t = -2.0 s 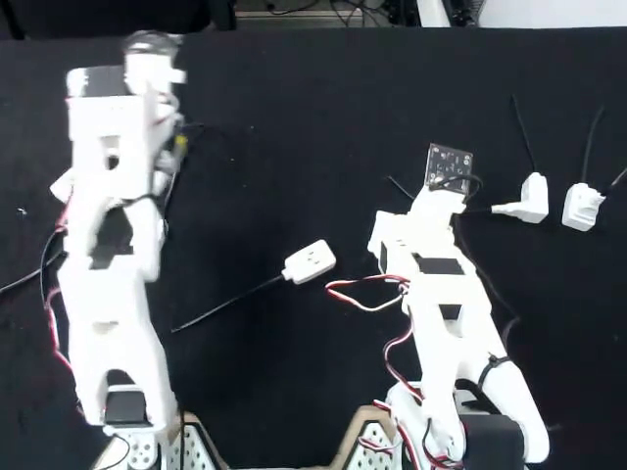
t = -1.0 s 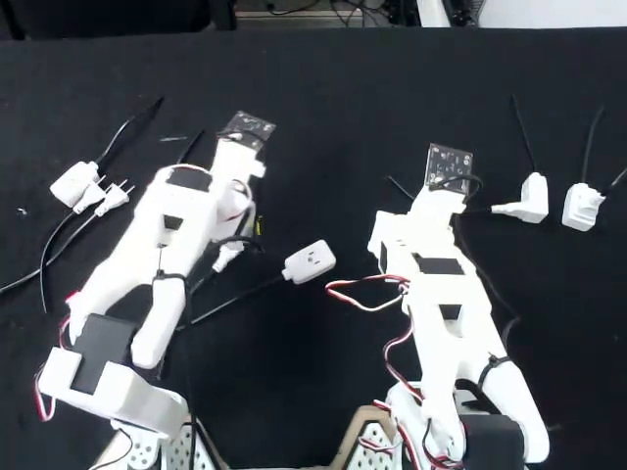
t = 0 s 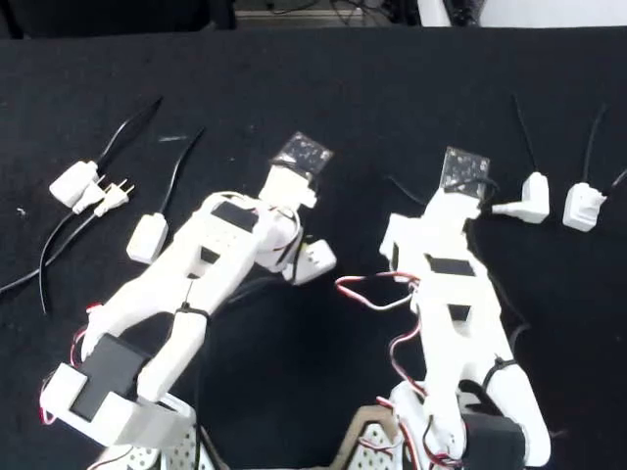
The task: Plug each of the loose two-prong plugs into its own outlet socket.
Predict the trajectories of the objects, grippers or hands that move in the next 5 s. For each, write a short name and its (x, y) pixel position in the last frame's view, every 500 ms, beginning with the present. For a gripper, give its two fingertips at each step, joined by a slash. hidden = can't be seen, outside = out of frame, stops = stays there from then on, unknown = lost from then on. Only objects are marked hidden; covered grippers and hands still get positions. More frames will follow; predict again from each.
white outlet socket with black cord: (310, 261) (305, 254) (311, 264) (311, 264) (311, 264) (311, 264) (327, 280) (331, 284) hidden hidden hidden
left gripper: (303, 264)/(286, 251) (290, 240)/(271, 237) (292, 237)/(269, 231) (293, 249)/(271, 239) (293, 262)/(273, 248) (293, 273)/(276, 256) (300, 251)/(283, 244) (307, 262)/(288, 251) (331, 292)/(309, 269) (352, 311)/(328, 281) (348, 303)/(327, 278)
right gripper: (424, 251)/(442, 255) (424, 251)/(442, 255) (424, 251)/(442, 255) (424, 251)/(442, 255) (424, 251)/(442, 255) (424, 251)/(442, 255) (426, 247)/(443, 251) (450, 243)/(467, 249) (456, 242)/(473, 249) stops

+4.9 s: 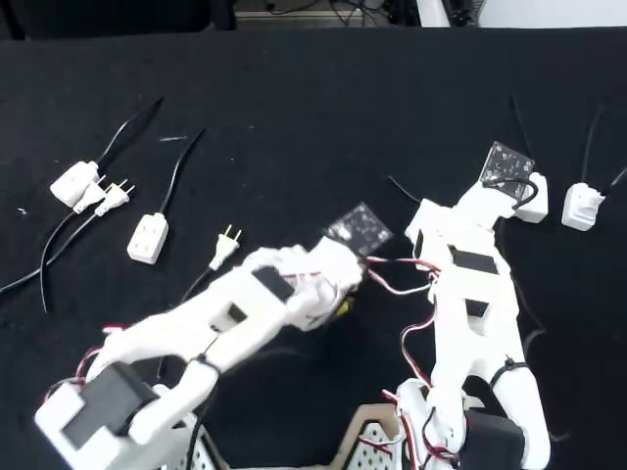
white two-prong plug with black cord: (225, 249) (225, 249) hidden hidden hidden hidden hidden (225, 249) (220, 251) (213, 256) hidden
left gripper: (348, 305)/(328, 280) (347, 291)/(324, 269) (305, 255)/(283, 239) (296, 244)/(275, 231) (294, 241)/(272, 228) (296, 242)/(272, 229) (275, 237)/(250, 228) (241, 236)/(215, 231) (235, 246)/(214, 241) (252, 263)/(236, 256) (307, 293)/(296, 281)
right gripper: (456, 242)/(473, 249) (456, 242)/(473, 249) (456, 242)/(473, 249) (456, 242)/(473, 249) (456, 242)/(473, 249) (456, 242)/(473, 249) (456, 242)/(473, 249) (456, 242)/(473, 249) (456, 242)/(473, 249) (461, 238)/(479, 244) (471, 247)/(494, 253)

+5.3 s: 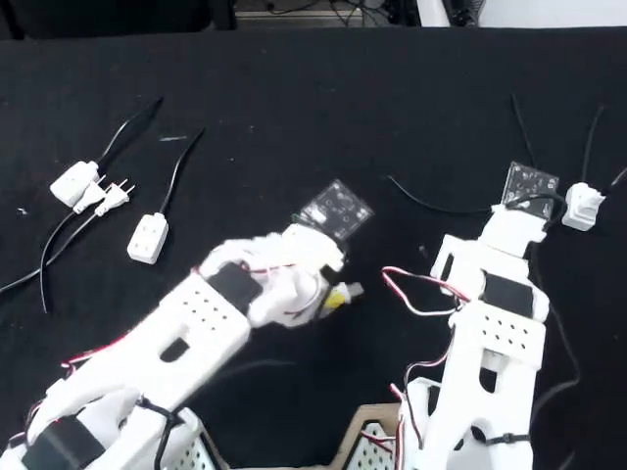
white two-prong plug with black cord: (344, 293) (337, 303) (330, 307) (346, 293) (366, 275) (380, 278) (379, 288) (367, 295) (354, 305) (358, 307) hidden
left gripper: (344, 300)/(337, 286) (230, 284)/(218, 274) (199, 272)/(185, 267) (193, 269)/(178, 264) (187, 267)/(173, 263) stops
right gripper: (474, 270)/(501, 277) (361, 308)/(383, 288) (331, 316)/(337, 297) (344, 301)/(351, 287) (362, 281)/(376, 272) (372, 277)/(389, 270) (371, 289)/(386, 277) (363, 300)/(374, 284) (355, 309)/(359, 290) (362, 315)/(352, 298) (358, 322)/(349, 307)

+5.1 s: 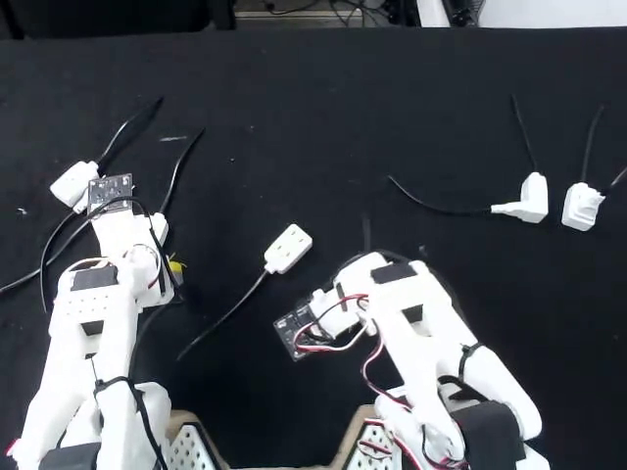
left gripper: (185, 266)/(170, 262) (185, 266)/(170, 262) (185, 266)/(170, 262) (185, 266)/(170, 262) (185, 266)/(170, 262) (185, 266)/(170, 262) (185, 266)/(170, 262) (185, 266)/(170, 262) (196, 267)/(170, 261) (208, 269)/(170, 259) (213, 267)/(169, 258)
right gripper: (358, 323)/(348, 308) (347, 323)/(341, 307) (337, 322)/(334, 306) (334, 324)/(333, 307) (334, 326)/(332, 309) (333, 328)/(331, 311) (334, 321)/(333, 304) (335, 313)/(335, 297) (290, 306)/(293, 291) (245, 299)/(251, 285) (220, 297)/(229, 283)

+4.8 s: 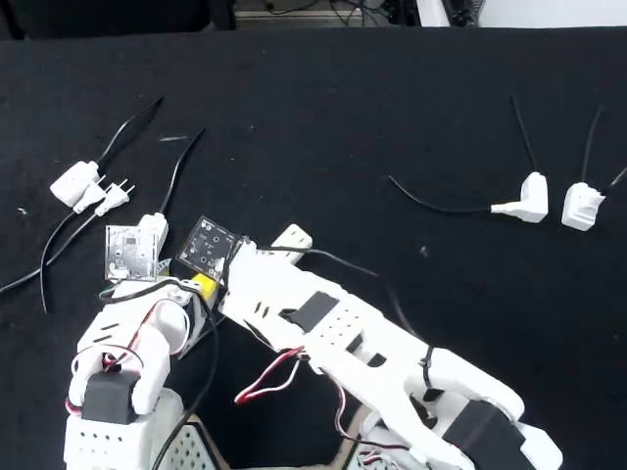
white two-prong plug with black cord: hidden hidden hidden (229, 287) (228, 285) (229, 282) (230, 280) (264, 290) hidden hidden (308, 238)
right gripper: (218, 295)/(226, 281) (224, 300)/(234, 286) (231, 305)/(241, 292) (230, 297)/(240, 283) (229, 295)/(240, 281) (229, 292)/(240, 279) (228, 290)/(240, 277) (260, 299)/(271, 286) (293, 296)/(300, 281) (304, 271)/(305, 255) (309, 241)/(305, 225)

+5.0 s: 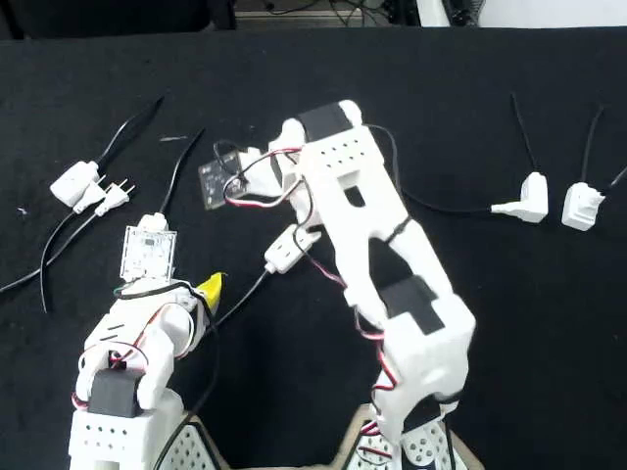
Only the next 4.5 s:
white two-prong plug with black cord: (308, 238) (305, 233) (304, 235) (296, 237) (292, 230) (292, 225) (291, 224) (289, 221) (289, 223) (290, 227)
left gripper: (221, 273)/(176, 269) (191, 256)/(143, 262) stops
right gripper: (309, 241)/(305, 225) (306, 237)/(302, 221) (306, 239)/(302, 223) (299, 242)/(295, 227) (295, 236)/(289, 220) (296, 231)/(288, 216) (294, 230)/(287, 216) (293, 227)/(285, 213) (293, 229)/(285, 214) (294, 233)/(286, 218)

